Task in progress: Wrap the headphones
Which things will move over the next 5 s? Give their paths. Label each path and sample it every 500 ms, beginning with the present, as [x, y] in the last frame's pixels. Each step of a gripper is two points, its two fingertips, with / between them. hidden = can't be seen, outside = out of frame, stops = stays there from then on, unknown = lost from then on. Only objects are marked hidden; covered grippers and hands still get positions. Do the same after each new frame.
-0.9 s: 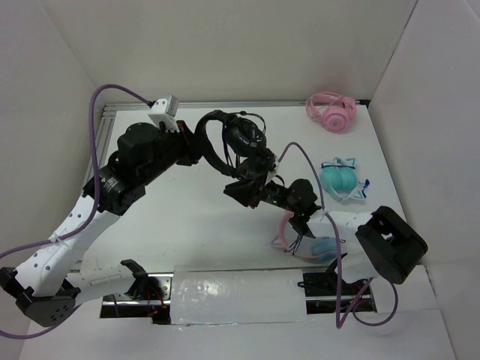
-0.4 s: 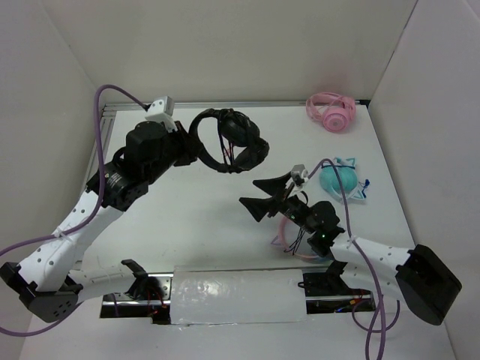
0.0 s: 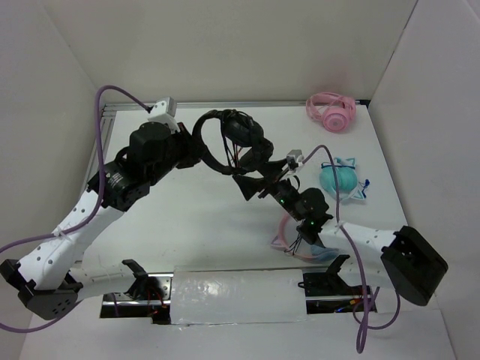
black headphones with cable: [233, 142] [234, 140] [231, 134] [223, 127] [214, 138] [224, 133] [249, 135] [269, 143] [276, 152] stops
robot's left gripper: [205, 146]/[205, 146] [207, 145]/[207, 145] [205, 142]/[206, 142] [194, 130]/[194, 130] [190, 157]/[190, 157] [196, 155]/[196, 155] [234, 152]/[234, 152] [251, 158]/[251, 158] [251, 164]/[260, 160] [242, 159]/[262, 150] [206, 177]/[230, 170]
robot's right gripper: [234, 173]/[250, 161] [227, 142]/[245, 135] [233, 129]/[233, 129] [222, 168]/[222, 167] [218, 183]/[219, 183] [224, 169]/[225, 169] [246, 166]/[247, 167] [263, 177]/[264, 177] [261, 183]/[266, 187] [260, 172]/[278, 182] [306, 159]/[324, 169]

